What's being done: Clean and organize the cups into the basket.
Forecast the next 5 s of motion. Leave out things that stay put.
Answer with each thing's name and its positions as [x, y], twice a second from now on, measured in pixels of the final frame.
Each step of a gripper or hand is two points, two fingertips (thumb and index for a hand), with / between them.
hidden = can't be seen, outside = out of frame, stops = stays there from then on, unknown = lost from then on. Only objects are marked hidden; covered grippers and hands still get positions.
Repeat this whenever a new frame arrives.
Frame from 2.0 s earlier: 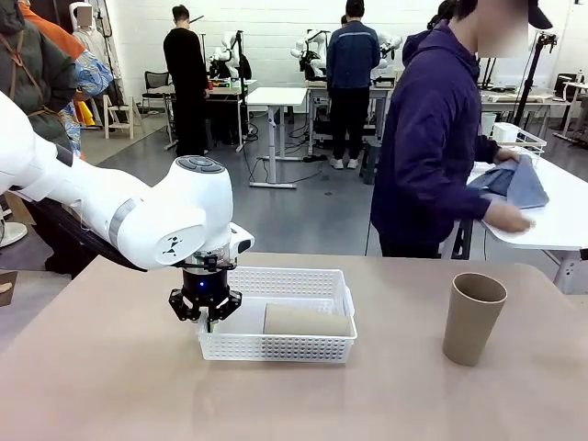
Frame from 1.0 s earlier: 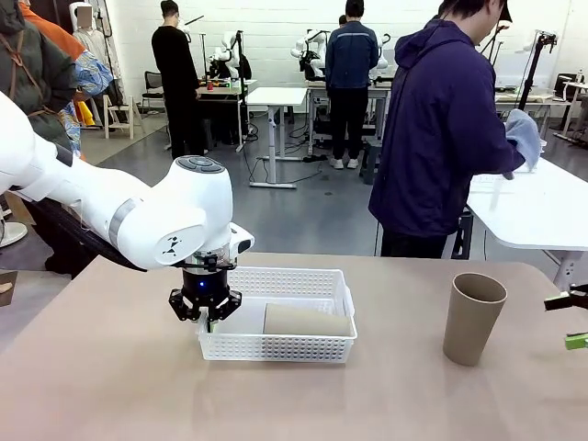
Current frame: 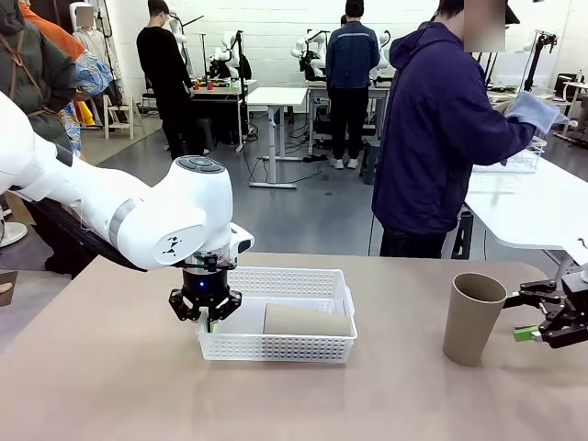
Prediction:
brown cup: [473, 319] [471, 319] [469, 319] [467, 320] [468, 312] [474, 273] [481, 233] [486, 190] [472, 191] [347, 228] [317, 261]
blue cloth: [530, 118] [522, 131] [514, 145] [509, 156] [514, 156] [513, 154] [511, 152] [519, 127] [513, 133] [519, 158] [516, 153]
hand on the right: [531, 112]/[544, 112] [527, 121]/[540, 123] [524, 130]/[536, 134] [521, 137]/[532, 143] [519, 135]/[531, 141] [519, 129]/[531, 136] [519, 124]/[530, 130] [519, 116]/[535, 118] [516, 124]/[528, 128] [526, 144]/[535, 150] [526, 141]/[538, 144]
hand on the left: [501, 110]/[510, 103] outside outside outside [501, 120]/[508, 122] outside outside outside outside outside outside
robot's right gripper: [498, 305]/[511, 334] [482, 310]/[495, 337] [467, 311]/[482, 338] [455, 313]/[473, 340] [444, 322]/[456, 340] [446, 316]/[461, 340] [461, 228]/[468, 246] [465, 195]/[470, 212] [451, 196]/[455, 215] [350, 235]/[346, 257] [316, 263]/[315, 279]

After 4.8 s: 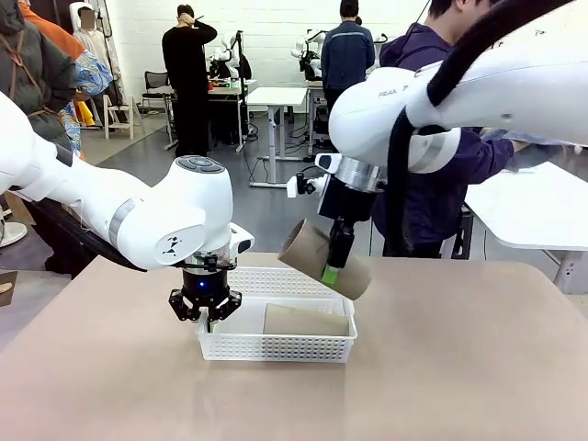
brown cup: [324, 260] [306, 263] [304, 272] [299, 284] [290, 297] stops
blue cloth: [526, 149] [501, 158] [496, 164] [493, 170] [495, 173] [504, 166] [511, 160] [509, 156] [508, 152] [516, 133] [504, 145]
hand on the right: [526, 141]/[538, 144] outside outside outside outside outside [524, 140]/[535, 147] outside outside outside [514, 139]/[524, 147]
robot's right gripper: [328, 264]/[326, 281] [307, 267]/[308, 284] [304, 276]/[307, 293] [302, 285]/[307, 305] [301, 284]/[306, 304] [299, 274]/[304, 295] [342, 222]/[347, 243] [334, 227]/[339, 248] [334, 224]/[339, 245] [364, 206]/[366, 226] [465, 216]/[466, 237]

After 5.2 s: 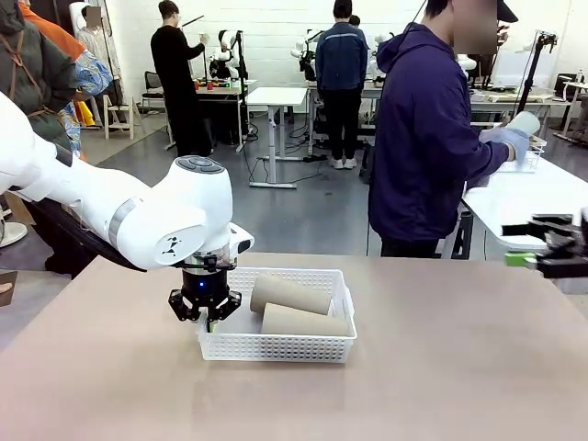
light green cup: [518, 131] [512, 126] [508, 134] [510, 159] [489, 243] [474, 301] [475, 313] stops
blue cloth: [501, 152] [504, 167] [517, 185] [527, 194] [527, 194] [527, 194] [527, 194] [526, 192] [520, 185] [524, 192] [528, 198]
hand on the right: [514, 139]/[524, 147] [519, 153]/[528, 161] [523, 161]/[529, 170] [515, 176]/[523, 185] [478, 246]/[479, 270] [456, 285]/[441, 318] [472, 264]/[451, 291] [540, 183]/[547, 195] [543, 169]/[552, 183] [531, 178]/[536, 192] [519, 186]/[519, 200]
hand on the left: [496, 130]/[505, 123] [494, 127]/[502, 117] [492, 135]/[499, 124] [493, 155]/[501, 147] [485, 178]/[491, 183] [479, 187]/[483, 201] [484, 186]/[490, 197] [503, 179]/[514, 178] outside outside [479, 161]/[485, 154]
robot's right gripper: [495, 229]/[497, 254] [585, 245]/outside [563, 256]/[580, 286] [557, 257]/[574, 286] [558, 257]/[575, 285] [558, 257]/[575, 285] [558, 257]/[575, 285] [558, 257]/[575, 286] [554, 281]/[569, 315] [530, 312]/[543, 347] [509, 312]/[519, 345]

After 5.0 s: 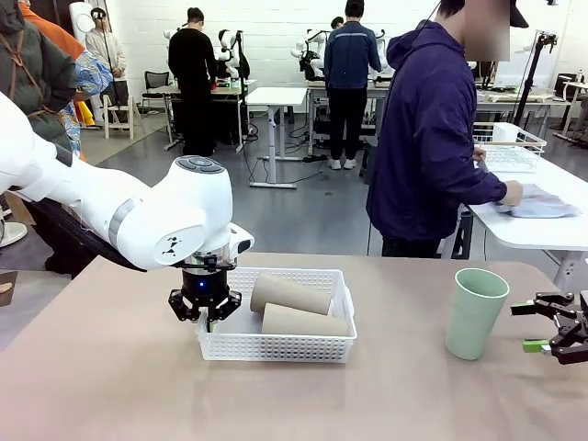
light green cup: [475, 313] [475, 313] [475, 313] [475, 313] [474, 312] [470, 310] [472, 296] [474, 236] [472, 237] [385, 208] [323, 254]
hand on the right: [519, 186]/[519, 200] [571, 193]/[567, 208] [575, 204]/[571, 218] [538, 200]/[545, 207] [537, 180]/[537, 188] [565, 204]/[573, 209] [553, 204]/[561, 211] [535, 196]/[542, 203] [524, 211]/[535, 219] [531, 214]/[542, 223] [533, 214]/[545, 224]
hand on the left: [479, 161]/[485, 154] outside outside outside outside outside outside [500, 177]/[506, 175] [485, 180]/[492, 178] outside outside
robot's right gripper: [509, 312]/[519, 345] [510, 313]/[520, 345] [493, 314]/[502, 345] [467, 321]/[478, 351] [449, 315]/[456, 337] [445, 323]/[446, 326] [447, 299]/[454, 323] [447, 244]/[451, 270] [446, 245]/[450, 270] [386, 221]/[381, 248] [325, 272]/[321, 296]

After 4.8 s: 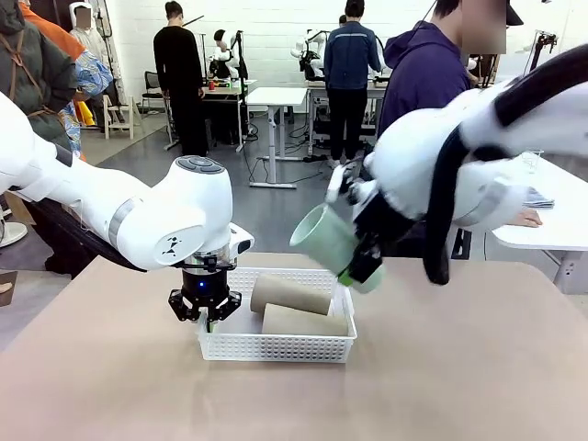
light green cup: [336, 248] [302, 264] [303, 273] [304, 281] [305, 290] stops
hand on the left: outside [491, 182]/[497, 180] outside outside outside [492, 35]/[505, 26] [491, 158]/[498, 154] [491, 183]/[497, 180] stops
robot's right gripper: [344, 257]/[339, 282] [312, 271]/[308, 295] [316, 287]/[314, 310] [317, 286]/[316, 313] [316, 278]/[314, 306] [352, 220]/[353, 249] [496, 245]/[513, 281] [505, 272]/[522, 302] [507, 271]/[523, 301] [507, 271]/[523, 302] [510, 271]/[527, 298]

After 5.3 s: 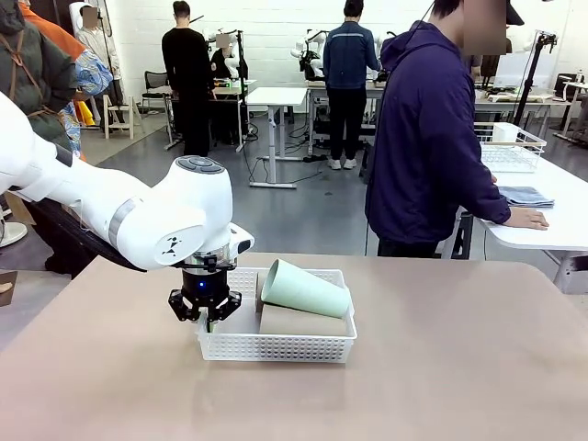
brown cup: [294, 295] [294, 295] [294, 295] [293, 295] [251, 289] [174, 281] [146, 281] [141, 282] stops
brown cup: [301, 325] [301, 325] [301, 325] [300, 325] [253, 319] [165, 310] [134, 309] [127, 309] stops
light green cup: [304, 289] [304, 289] [304, 289] [303, 289] [260, 284] [178, 276] [146, 276] [138, 276] stops
white plastic basket: [277, 315] [277, 315] [277, 315] [276, 315] [228, 308] [142, 298] [114, 300] [109, 301] stops
robot's left gripper: [208, 331]/[205, 331] [208, 331]/[205, 331] [208, 331]/[205, 331] [208, 331]/[205, 331] [178, 322]/[175, 322] [62, 307]/[59, 307] [43, 314]/[40, 313] [56, 310]/[18, 308] [58, 306]/[16, 303] [58, 303]/[10, 300] [59, 292]/[2, 293]
robot's right gripper: [578, 263]/outside outside outside stops

